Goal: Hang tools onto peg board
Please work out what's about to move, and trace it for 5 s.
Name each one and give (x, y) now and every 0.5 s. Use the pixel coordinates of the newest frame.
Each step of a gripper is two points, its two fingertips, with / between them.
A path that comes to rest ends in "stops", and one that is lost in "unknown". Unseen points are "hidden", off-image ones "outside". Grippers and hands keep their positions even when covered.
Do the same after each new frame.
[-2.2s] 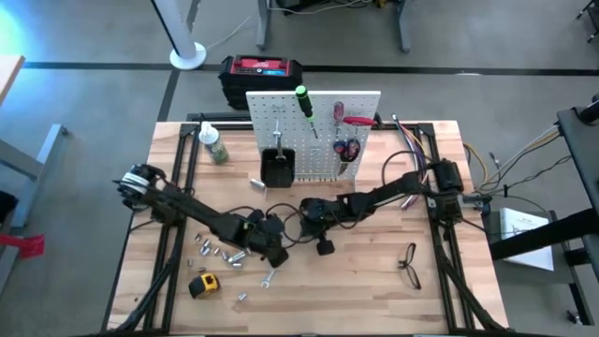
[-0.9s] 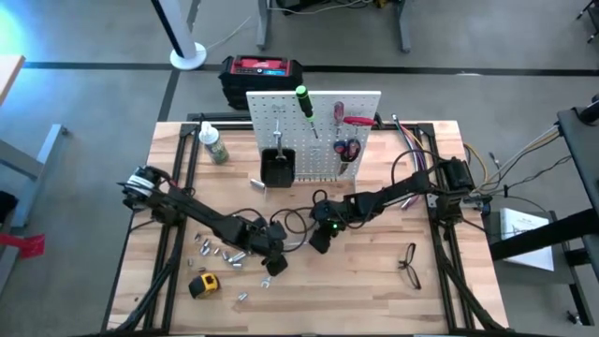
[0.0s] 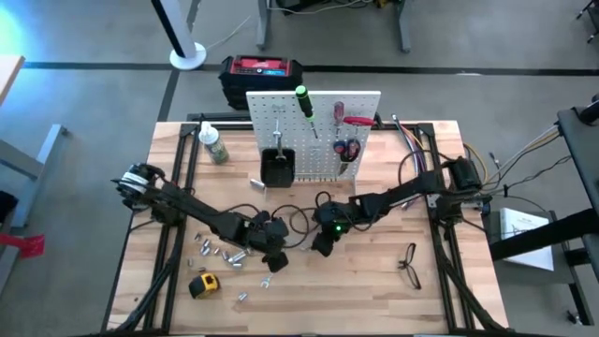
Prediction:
large silver wrench: (292, 245) (292, 245) (296, 247) (297, 248) (297, 248) (298, 248) (299, 249) (299, 250) (300, 251) (304, 256) (307, 260)
robot's left gripper: (285, 243)/(285, 243) (274, 235)/(274, 235) (279, 242)/(279, 242) (284, 251)/(284, 251) (291, 247)/(291, 247) (291, 252)/(291, 252) (293, 250)/(293, 250) (294, 250)/(294, 250) (296, 249)/(296, 249) (302, 253)/(302, 253) (303, 251)/(303, 251)

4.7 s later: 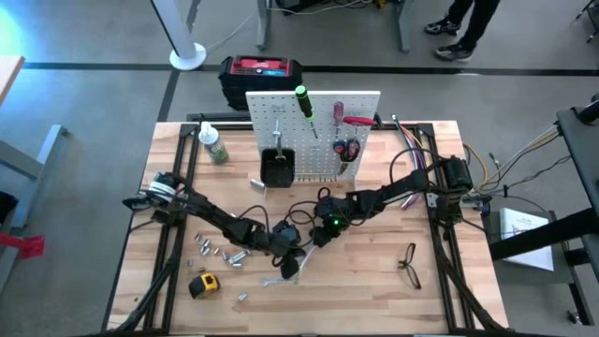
large silver wrench: (306, 259) (308, 260) (312, 253) (317, 244) (319, 244) (318, 250) (317, 253) hidden (314, 245) (310, 241) (307, 240)
robot's left gripper: (303, 251)/(303, 251) (303, 250)/(303, 250) (306, 248)/(306, 248) (313, 253)/(313, 253) (317, 255)/(317, 255) (311, 252)/(311, 252) (313, 256)/(313, 256) (324, 268)/(324, 268) (311, 267)/(311, 267) (303, 260)/(303, 260) (299, 258)/(299, 258)
robot's right gripper: (317, 246)/(318, 245) (317, 243)/(317, 243) (325, 219)/(325, 219) (328, 234)/(328, 234) (321, 228)/(325, 223) (320, 237)/(323, 231) (320, 240)/(324, 235) (318, 233)/(321, 228) (324, 243)/(327, 238) (316, 236)/(319, 231) (315, 230)/(318, 226)

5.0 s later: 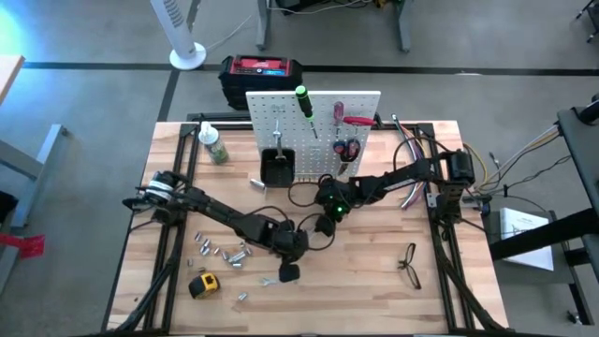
robot's right gripper: (315, 230)/(318, 226) (314, 232)/(317, 228) (313, 237)/(316, 232) (312, 244)/(313, 240) (312, 227)/(313, 225) (311, 226)/(314, 220) (314, 234)/(317, 229) (315, 232)/(318, 226) (314, 236)/(316, 231) (315, 242)/(317, 237) (313, 246)/(314, 244)

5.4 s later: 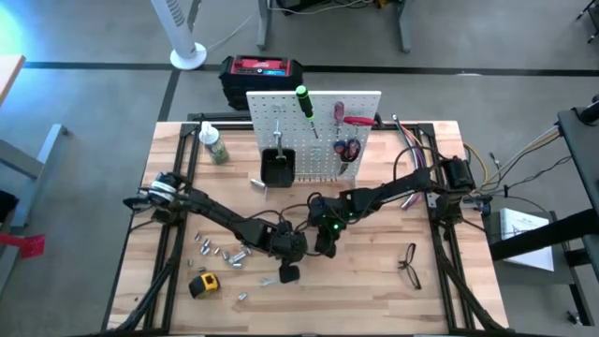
large silver wrench: hidden (310, 253) (311, 254) (311, 254) (314, 257) (315, 257) (314, 256) (315, 254) (316, 252) (319, 251) (322, 248)
robot's left gripper: (296, 252)/(296, 252) (296, 252)/(296, 252) (297, 253)/(297, 253) (297, 252)/(297, 252) (297, 252)/(297, 252) (298, 252)/(298, 252) (300, 249)/(300, 249) (301, 249)/(301, 249) (304, 248)/(304, 248) (307, 245)/(307, 245) (308, 245)/(308, 245)
robot's right gripper: (315, 250)/(315, 250) (330, 247)/(330, 245) (330, 255)/(335, 250) (327, 260)/(332, 255) (334, 263)/(338, 259) (345, 257)/(349, 254) (334, 263)/(339, 261) (335, 259)/(339, 257) (337, 257)/(342, 255) (338, 253)/(343, 253) (347, 255)/(352, 255)

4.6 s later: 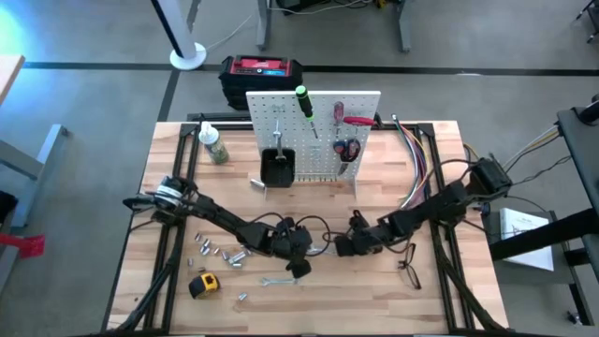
robot's right gripper: (340, 255)/(346, 254) (347, 253)/(352, 253) (340, 243)/(345, 243) (339, 248)/(343, 248) (354, 247)/(357, 247) (340, 252)/(344, 252) (348, 246)/(351, 246) (342, 248)/(346, 248) (338, 248)/(341, 248) (339, 245)/(340, 245) (336, 244)/(337, 243)

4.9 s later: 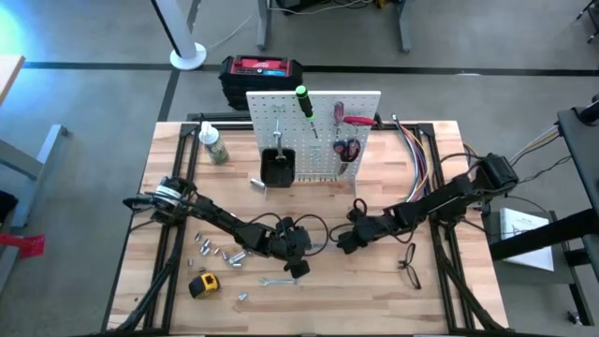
large silver wrench: (323, 246) (324, 245) (327, 247) (331, 251) (327, 251) (324, 251) (319, 235) (302, 201) (278, 179) (274, 170) (277, 162)
robot's left gripper: (307, 245)/(307, 245) (310, 245)/(310, 245) (317, 250)/(317, 250) (321, 251)/(321, 260) (320, 248)/(321, 260) (320, 256)/(320, 256) (321, 241)/(321, 241) (305, 199)/(305, 199) (285, 176)/(285, 176) (281, 168)/(281, 168) (287, 163)/(287, 163)
robot's right gripper: (337, 244)/(338, 244) (335, 243)/(335, 243) (346, 238)/(346, 238) (343, 249)/(343, 249) (331, 256)/(331, 256) (328, 253)/(328, 253) (338, 237)/(340, 230) (350, 219)/(354, 211) stops

